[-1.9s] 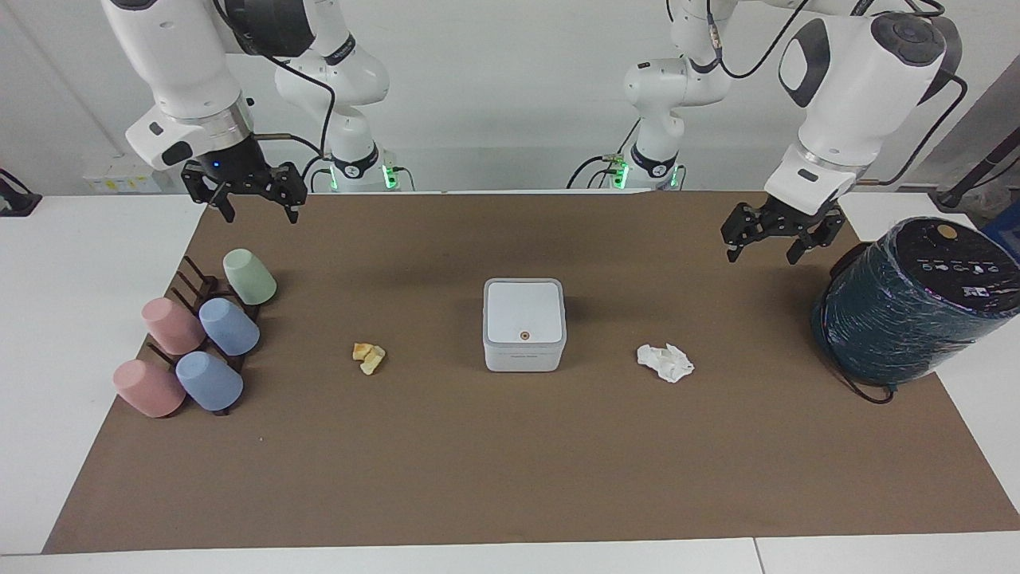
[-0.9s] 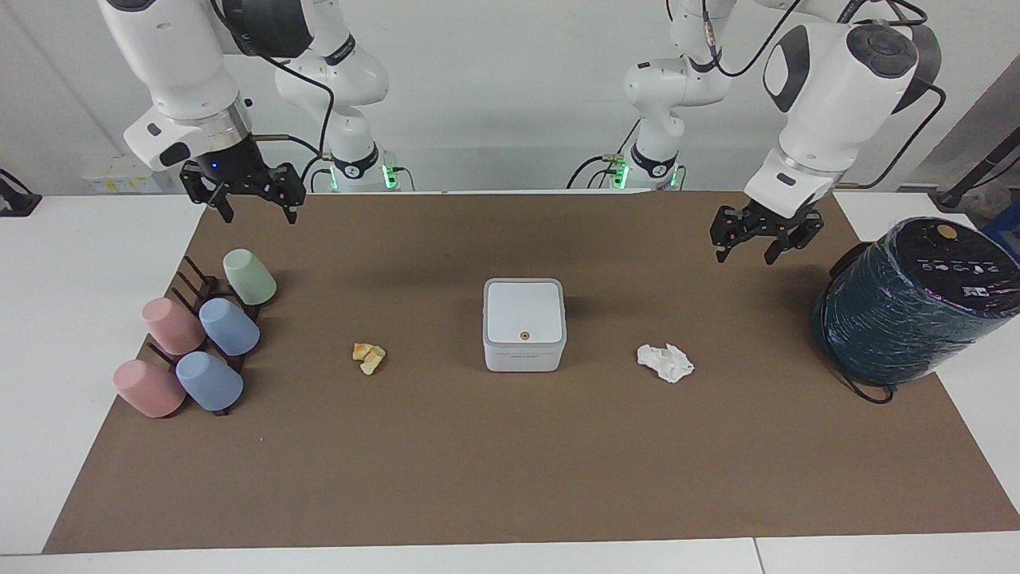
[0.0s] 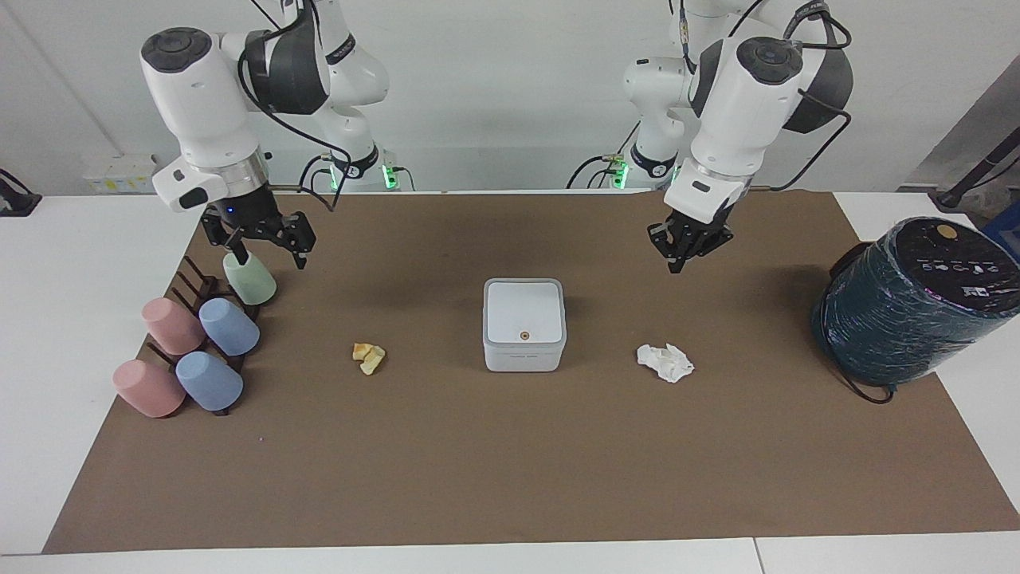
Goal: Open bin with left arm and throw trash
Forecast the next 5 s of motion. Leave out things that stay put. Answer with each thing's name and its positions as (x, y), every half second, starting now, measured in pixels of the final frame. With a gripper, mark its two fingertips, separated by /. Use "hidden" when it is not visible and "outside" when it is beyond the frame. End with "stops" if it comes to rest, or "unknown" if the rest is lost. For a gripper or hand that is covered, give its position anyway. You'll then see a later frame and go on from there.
yellow food scrap: (373, 360) (373, 360) (373, 360) (373, 360) (373, 360) (378, 359) (387, 357) (465, 326) (503, 318) stops
robot's left gripper: (637, 286)/(638, 286) (580, 307)/(581, 307) (539, 318)/(539, 318) (527, 328)/(528, 327) (522, 329)/(522, 329) (545, 317)/(546, 317) (617, 318)/(617, 318) (657, 335)/(687, 332) (641, 345)/(687, 343) (642, 355)/(684, 352) (647, 357)/(675, 355)
robot's right gripper: (266, 284)/(317, 289) (332, 339)/(381, 336) (349, 360)/(396, 355) (360, 362)/(393, 356) (365, 368)/(390, 363) (381, 366)/(382, 366) (379, 367)/(380, 367) (451, 335)/(452, 335) (516, 316)/(518, 317) (490, 307)/(522, 318) (431, 330)/(474, 341)

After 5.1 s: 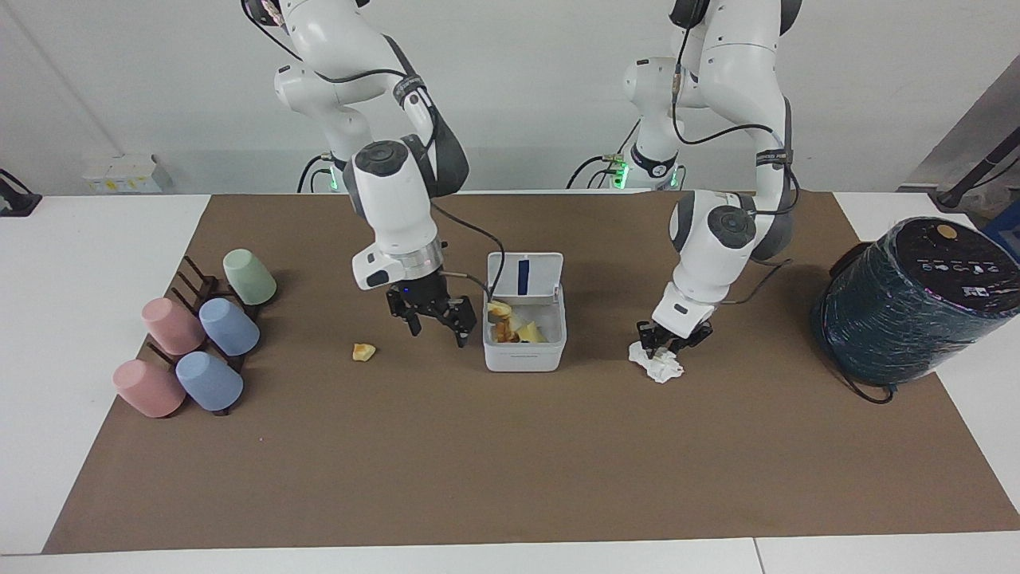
yellow food scrap: (363, 351) (363, 351) (363, 351) (365, 350) (368, 346) (369, 330) (381, 315) (427, 310) (485, 310) (501, 321) (495, 318)
crumpled white tissue: (657, 362) (653, 361) (639, 356) (591, 326) (539, 307) stops
robot's left gripper: (650, 357)/(671, 356) (660, 359)/(662, 359) (653, 351)/(654, 351) (592, 314)/(593, 314) (548, 299)/(548, 299) (540, 305)/(541, 305) (527, 302)/(545, 301) (572, 293)/(617, 286) (698, 299)/(745, 294) (738, 269)/(792, 266) (732, 269)/(786, 266)
robot's right gripper: (411, 336)/(453, 346) (339, 357)/(383, 362) (343, 358)/(381, 358) (360, 364)/(368, 364) (362, 359)/(363, 359) (364, 342)/(364, 342) (378, 328)/(378, 328) (436, 323)/(437, 323) (488, 320)/(488, 320) (493, 324)/(512, 328) (464, 319)/(507, 324)

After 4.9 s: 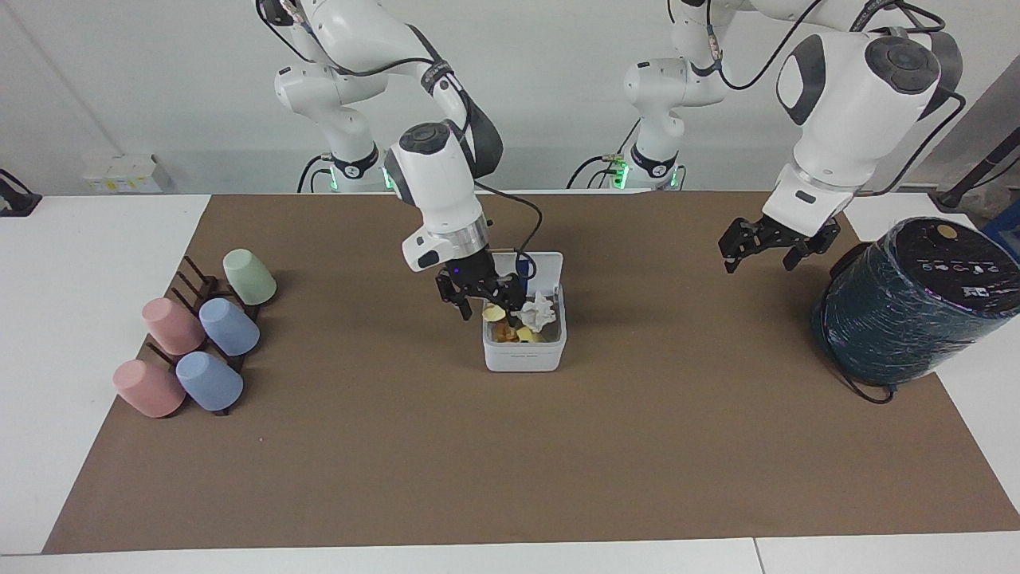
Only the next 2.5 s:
robot's right gripper: (468, 319)/(511, 325) (462, 319)/(506, 324) (373, 315)/(423, 314) (305, 262)/(356, 265) (293, 240)/(348, 241) (285, 238)/(342, 238)

